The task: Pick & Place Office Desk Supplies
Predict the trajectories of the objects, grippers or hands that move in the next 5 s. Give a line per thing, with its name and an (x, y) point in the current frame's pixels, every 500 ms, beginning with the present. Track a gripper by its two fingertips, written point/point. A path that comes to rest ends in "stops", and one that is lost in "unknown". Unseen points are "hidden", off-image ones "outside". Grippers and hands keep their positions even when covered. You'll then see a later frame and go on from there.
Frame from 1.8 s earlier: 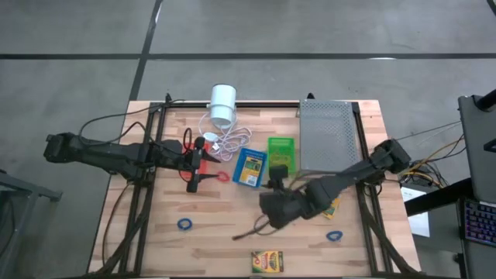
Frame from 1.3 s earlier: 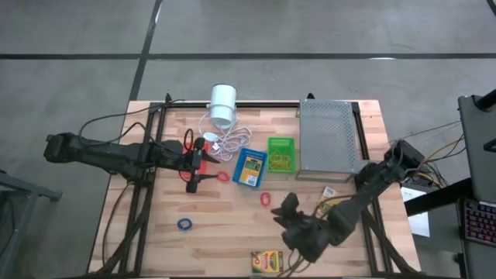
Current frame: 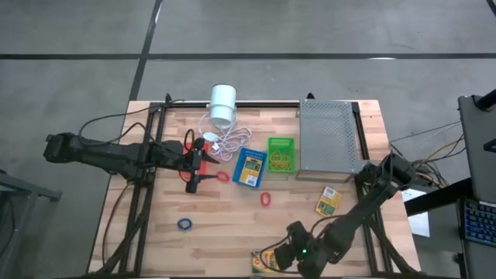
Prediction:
yellow crayon box: (267, 262) (267, 262) (267, 262) (267, 262) (268, 262) (269, 262) (270, 262) (272, 248) (278, 235) (278, 214) (267, 193)
robot's right gripper: (276, 253)/(280, 250) (279, 264)/(284, 263) (282, 261)/(287, 261) (280, 259)/(285, 259) (278, 261)/(282, 261) (280, 261)/(282, 261) (281, 258)/(281, 258) (283, 250)/(283, 250) (286, 235)/(286, 235) (280, 212)/(280, 212) (272, 190)/(272, 190)

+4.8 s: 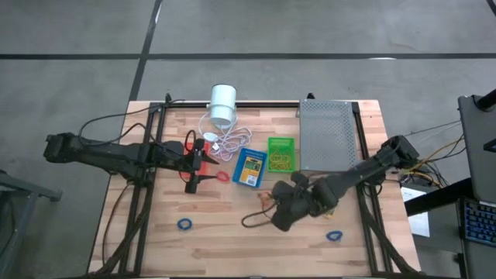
yellow crayon box: (270, 201) (262, 182) (255, 167) (252, 165) (249, 165) (248, 166) (246, 167) (247, 167) (248, 168) (249, 169) (250, 170)
robot's right gripper: (276, 199)/(276, 199) (266, 176)/(266, 176) (260, 157)/(260, 157) (258, 159)/(258, 159) (253, 162)/(253, 162) (251, 167)/(251, 167) (247, 169)/(247, 169) (248, 170)/(248, 170) (250, 167)/(250, 167) (251, 161)/(251, 161) (253, 159)/(253, 159)

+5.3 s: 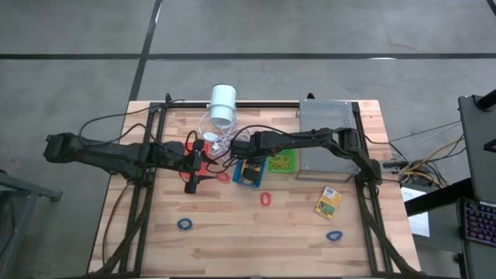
robot's right gripper: (253, 159)/(253, 159) (251, 161)/(252, 157) (244, 162)/(246, 157) (244, 169)/(246, 164) (263, 185)/(266, 181) (298, 213)/(301, 209) (319, 225)/(323, 222) (324, 226)/(328, 223) (327, 221)/(330, 218) (325, 217)/(328, 214) (325, 216)/(328, 212)

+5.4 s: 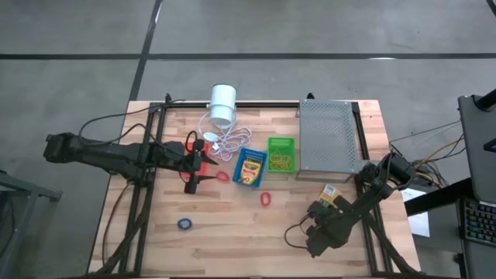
yellow crayon box with barcode: (328, 199) (328, 199) (328, 198) (328, 197) (328, 197) (326, 199) (315, 205) (294, 208) (276, 206) (260, 188) (252, 170)
robot's right gripper: (324, 216)/(327, 213) (325, 214)/(328, 211) (327, 212)/(329, 209) (327, 210)/(330, 207) (329, 208)/(329, 208) (327, 209)/(327, 209) (317, 218)/(317, 218) (295, 216)/(295, 216) (280, 207)/(280, 207) (265, 190)/(265, 190) (258, 169)/(258, 169)

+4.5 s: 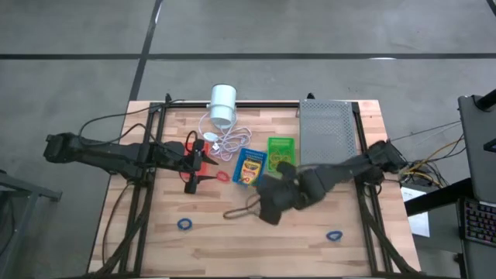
yellow crayon box with barcode: (260, 188) (252, 170) (252, 168) (251, 168) (251, 170) (250, 172) stops
robot's right gripper: (265, 190)/(265, 190) (258, 169)/(258, 169) (254, 159)/(254, 159) (254, 163)/(254, 163) (253, 168)/(253, 168) (252, 172)/(252, 172) (251, 175)/(251, 175) (253, 175)/(253, 175) (255, 165)/(255, 165) stops

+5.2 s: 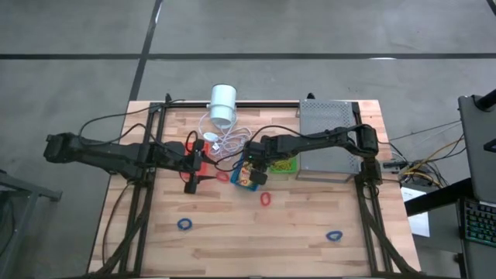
robot's right gripper: (255, 164)/(256, 162) (255, 166)/(256, 161) (251, 163)/(252, 158) (265, 175)/(267, 169) (275, 180)/(277, 174) (288, 180)/(289, 173) (296, 172)/(297, 166) (296, 172)/(298, 166) (310, 180)/(310, 174) (311, 201)/(310, 195) (311, 221)/(312, 215)

